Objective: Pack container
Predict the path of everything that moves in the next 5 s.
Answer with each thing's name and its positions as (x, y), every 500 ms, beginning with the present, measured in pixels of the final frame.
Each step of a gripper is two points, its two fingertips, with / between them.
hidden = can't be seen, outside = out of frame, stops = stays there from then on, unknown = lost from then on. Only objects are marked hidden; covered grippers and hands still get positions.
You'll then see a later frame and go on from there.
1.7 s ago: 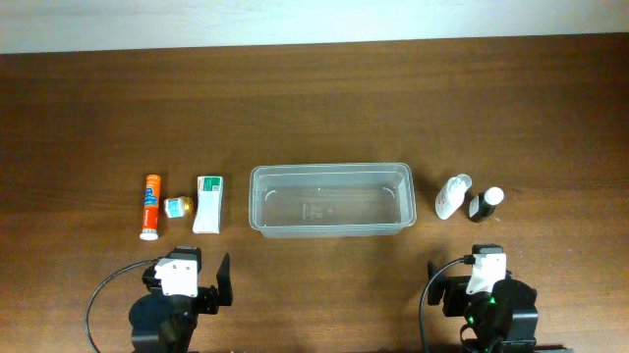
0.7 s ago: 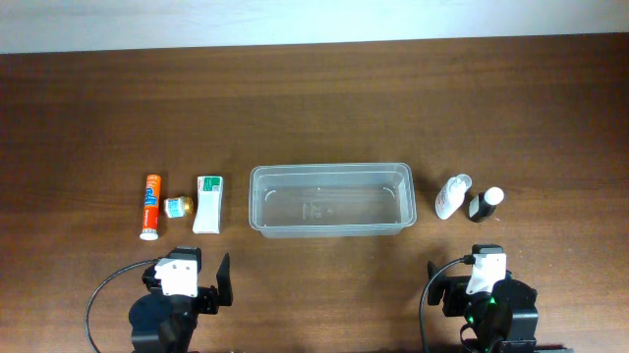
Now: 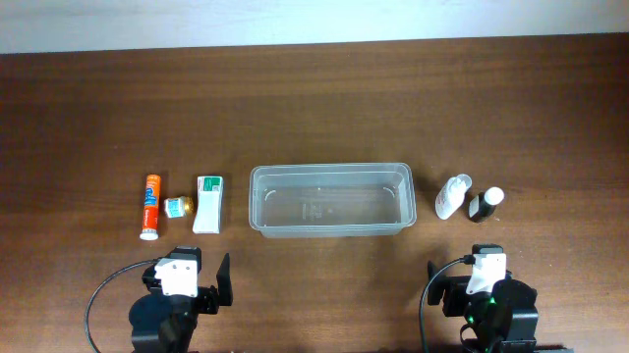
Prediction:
robot's left gripper: (177, 255)/(227, 257) (177, 255)/(227, 257) (177, 255)/(227, 257) (177, 254)/(227, 257) (180, 250)/(230, 254) (198, 250)/(243, 255) (159, 222)/(211, 213) (144, 201)/(196, 191) (96, 215)/(148, 197) (118, 215)/(161, 206) (132, 211)/(161, 207)
robot's right gripper: (431, 265)/(477, 262) (430, 253)/(476, 249) (421, 240)/(463, 229) (449, 194)/(502, 195) (453, 162)/(508, 166) (448, 159)/(502, 164) (485, 158)/(537, 178) (511, 158)/(560, 186) stops

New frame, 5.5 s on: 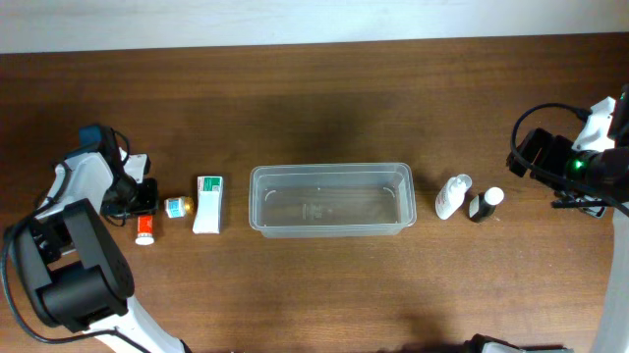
orange tube with white cap: (146, 212) (172, 154) (309, 172) (354, 196) (359, 203) (360, 206) stops
robot's left gripper: (146, 216)/(153, 215) (153, 161)/(162, 160) (323, 160)/(327, 170) (358, 193)/(358, 203) (369, 182)/(370, 199) (351, 178)/(355, 190) (227, 132)/(250, 141) (162, 189)/(189, 186) (170, 209)/(197, 205) (170, 202)/(193, 200) (171, 213)/(195, 212)

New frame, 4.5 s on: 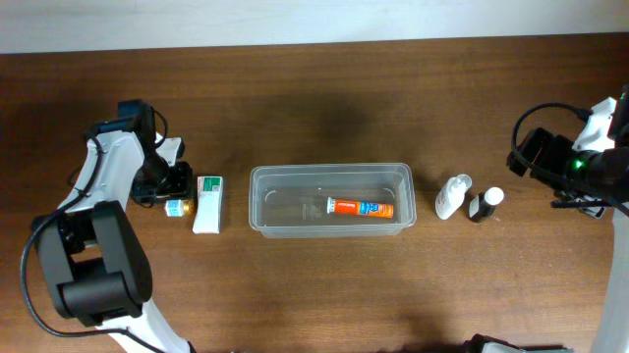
robot's left gripper: (170, 202)/(193, 200) (171, 213)/(195, 212) (171, 211)/(195, 209) (166, 209)/(198, 207) (161, 211)/(204, 207) (168, 199)/(203, 197) (177, 211)/(203, 209) (173, 205)/(195, 202) (221, 158)/(248, 161) (306, 188)/(330, 189) (305, 199)/(327, 200)

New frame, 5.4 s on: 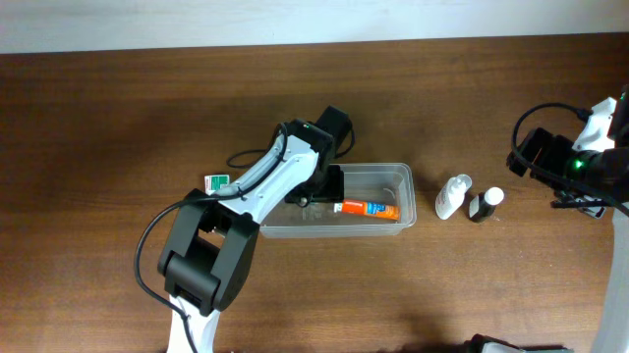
white and green box: (217, 203) (217, 203) (217, 203) (217, 203) (217, 203) (215, 208) (245, 205) (299, 196) (306, 206) (301, 215) (299, 219)
robot's left gripper: (304, 201)/(335, 200) (283, 175)/(323, 174) (175, 190)/(223, 178) (195, 213)/(232, 206) (206, 210)/(231, 209) (212, 210)/(227, 210) (200, 159)/(215, 161) (296, 174)/(303, 188) (302, 199)/(305, 212) (291, 179)/(305, 222) (184, 122)/(241, 147)

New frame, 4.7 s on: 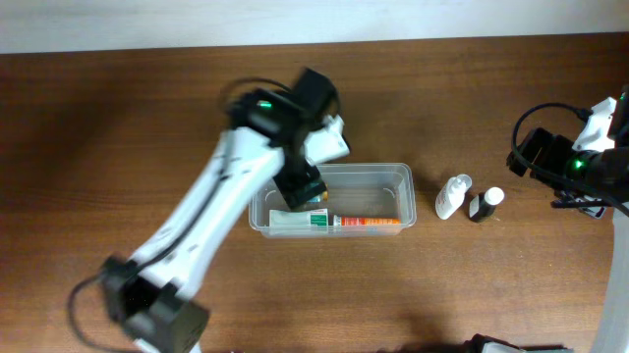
white bottle with clear cap: (452, 196) (452, 196) (452, 196) (452, 196) (452, 196) (452, 196) (458, 190) (437, 176) (414, 175) (404, 184) (394, 193)
robot's left gripper: (283, 156)/(307, 200) (121, 142)/(188, 149) (99, 163)/(167, 162) stops
robot's right gripper: (511, 158)/(559, 186) (510, 145)/(557, 173) (453, 143)/(501, 155) (430, 168)/(468, 174) (445, 178)/(480, 186) (449, 180)/(473, 185) (456, 185)/(464, 187) (462, 155)/(468, 156) (398, 175)/(405, 176) (390, 182)/(395, 183) (391, 183)/(404, 185)

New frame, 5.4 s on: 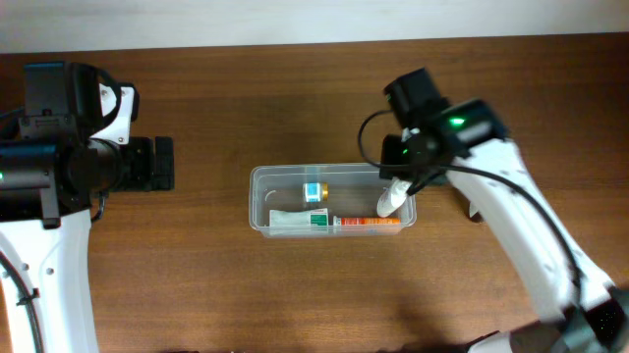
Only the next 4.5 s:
dark bottle with white cap: (486, 205) (486, 205) (486, 205) (486, 205) (490, 208) (456, 197) (396, 175) (371, 180) (367, 184) (353, 189)
robot's right gripper: (389, 165)/(418, 169) (482, 154)/(521, 173) (483, 178)/(512, 189) (484, 194)/(507, 204) (489, 203)/(494, 205) (484, 172)/(490, 174) (402, 172)/(409, 173) (368, 171)/(374, 172) (361, 175)/(369, 176) (354, 175)/(377, 178)

